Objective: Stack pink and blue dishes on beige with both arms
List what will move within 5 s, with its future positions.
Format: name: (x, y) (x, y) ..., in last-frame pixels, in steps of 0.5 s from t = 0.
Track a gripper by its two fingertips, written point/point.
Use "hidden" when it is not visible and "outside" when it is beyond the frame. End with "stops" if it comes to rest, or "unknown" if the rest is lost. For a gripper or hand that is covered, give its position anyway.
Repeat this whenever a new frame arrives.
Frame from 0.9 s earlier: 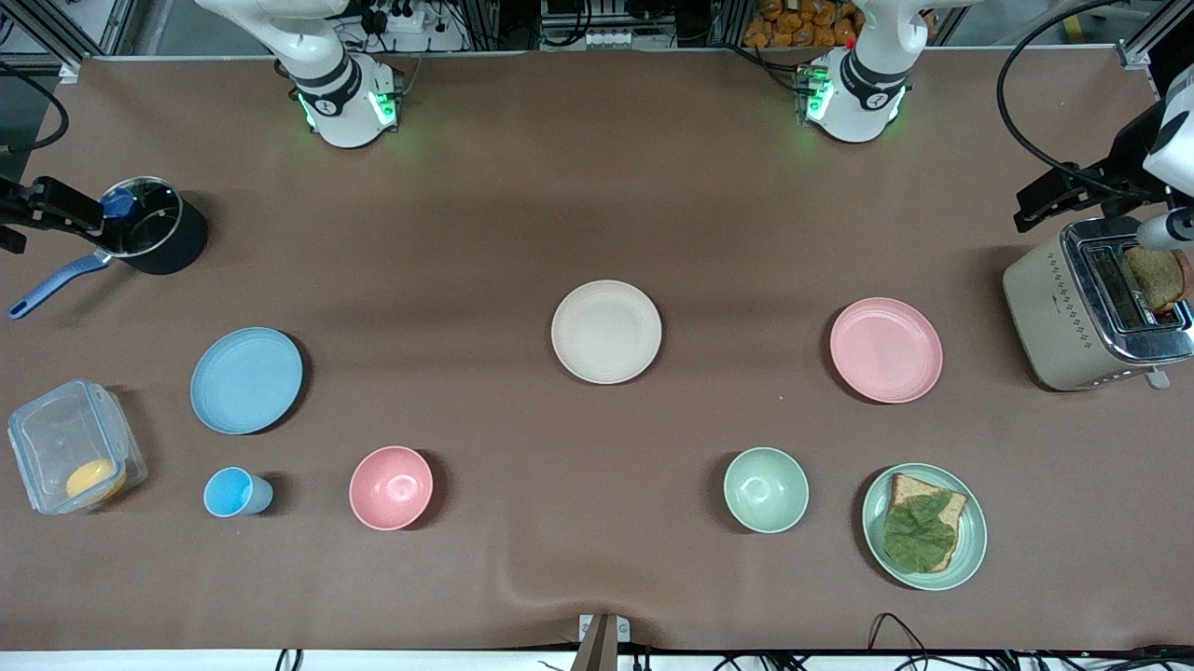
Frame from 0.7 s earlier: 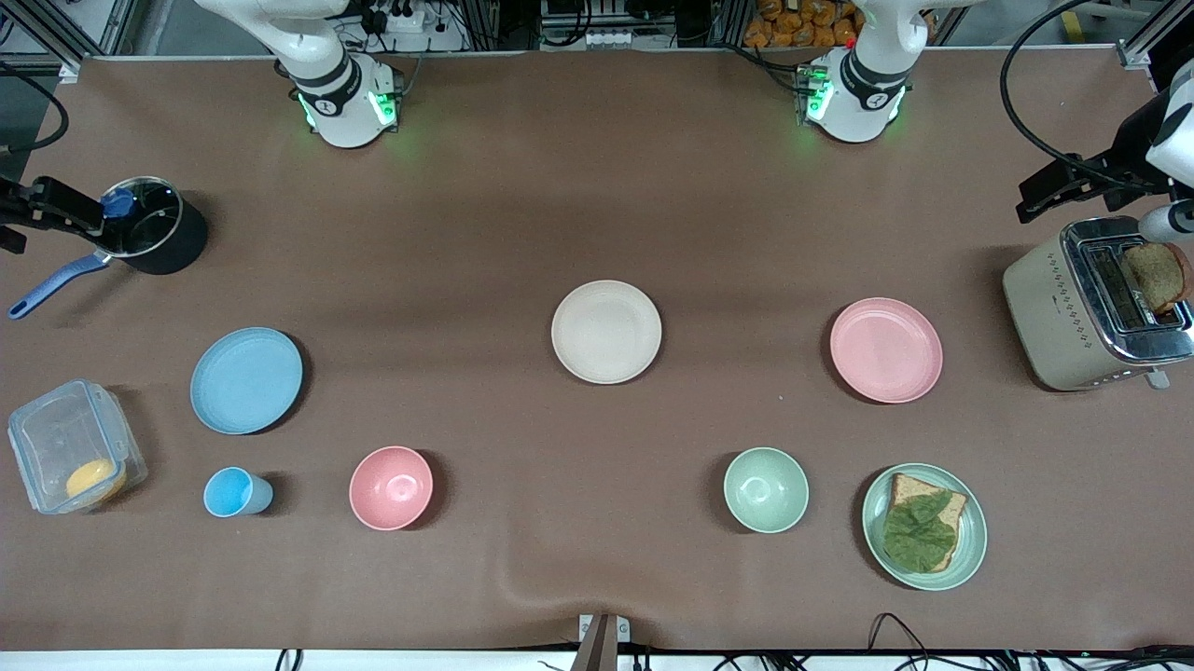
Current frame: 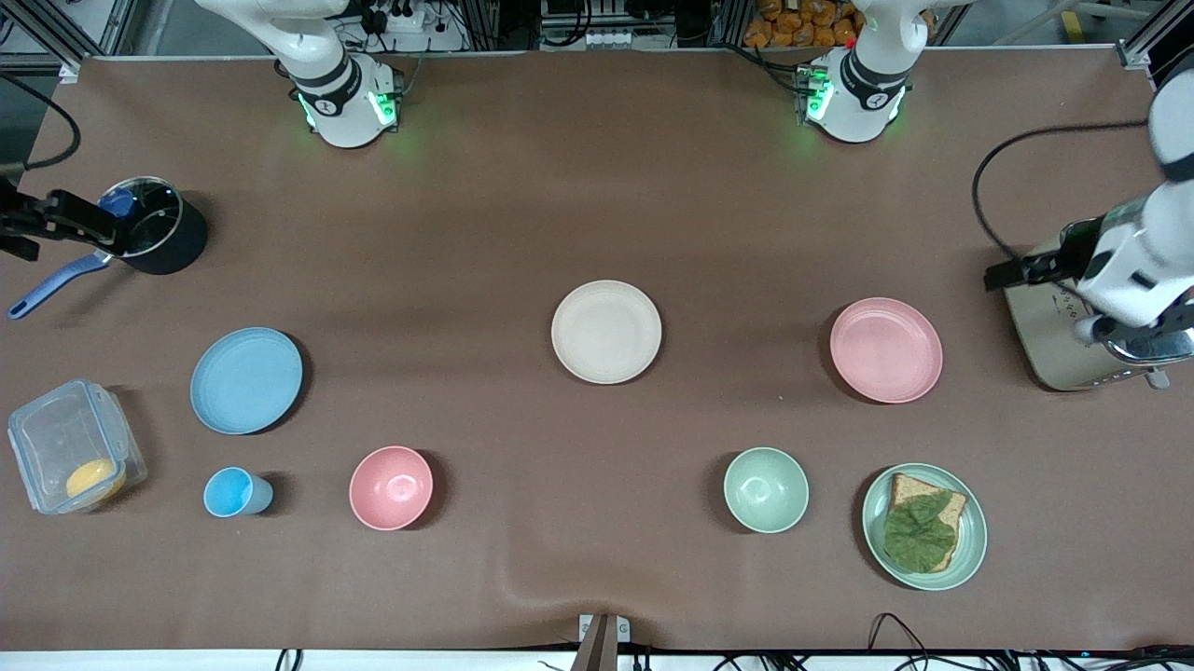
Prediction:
pink plate: (886, 350) (886, 350) (886, 350) (886, 350) (886, 351) (872, 351) (807, 345) (741, 339) (678, 333) (615, 326) (610, 327)
blue plate: (246, 380) (246, 380) (246, 380) (246, 380) (246, 380) (247, 379) (251, 374) (256, 369) (278, 356) (301, 344) (368, 310)
robot's left gripper: (991, 282)/(1057, 271) (940, 328)/(994, 319) (912, 348)/(958, 338) (911, 348)/(948, 340) (916, 347)/(944, 342) (928, 346)/(933, 345) (902, 345)/(905, 345) (794, 325)/(796, 324) (692, 302)/(694, 302) (660, 305)/(662, 305) (658, 310)/(661, 309)
robot's right gripper: (40, 253)/(119, 248) (69, 293)/(133, 294) (143, 366)/(192, 368) (176, 378)/(222, 377) (183, 370)/(227, 368) (184, 367)/(227, 365) (197, 366)/(221, 365) (207, 365)/(211, 365) (212, 360)/(214, 359) (247, 342)/(250, 342) (322, 321)/(324, 320)

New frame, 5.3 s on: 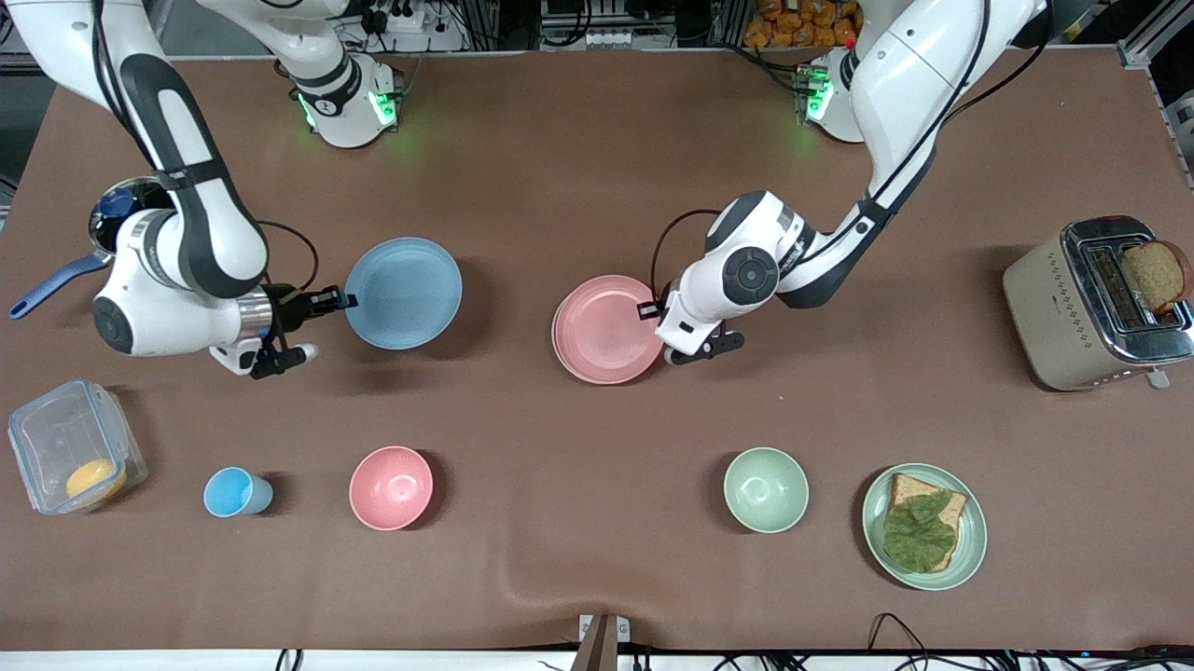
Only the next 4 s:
blue plate: (403, 293) (434, 281) (498, 294) (568, 312) (603, 320) (610, 327) stops
robot's left gripper: (656, 310)/(659, 309) (646, 327)/(677, 318) (764, 339)/(818, 323) (901, 271)/(971, 259) (988, 240)/(1070, 238) (1003, 232)/(1085, 229) (1012, 232)/(1094, 227) (1009, 231)/(1090, 227) (1003, 226)/(1082, 216)
robot's right gripper: (351, 301)/(353, 300) (379, 286)/(381, 285) (440, 287)/(443, 286) (518, 298)/(520, 298) (557, 300)/(560, 301) (562, 303)/(572, 305) (531, 314)/(570, 322) (397, 318)/(444, 322) (233, 292)/(283, 283)

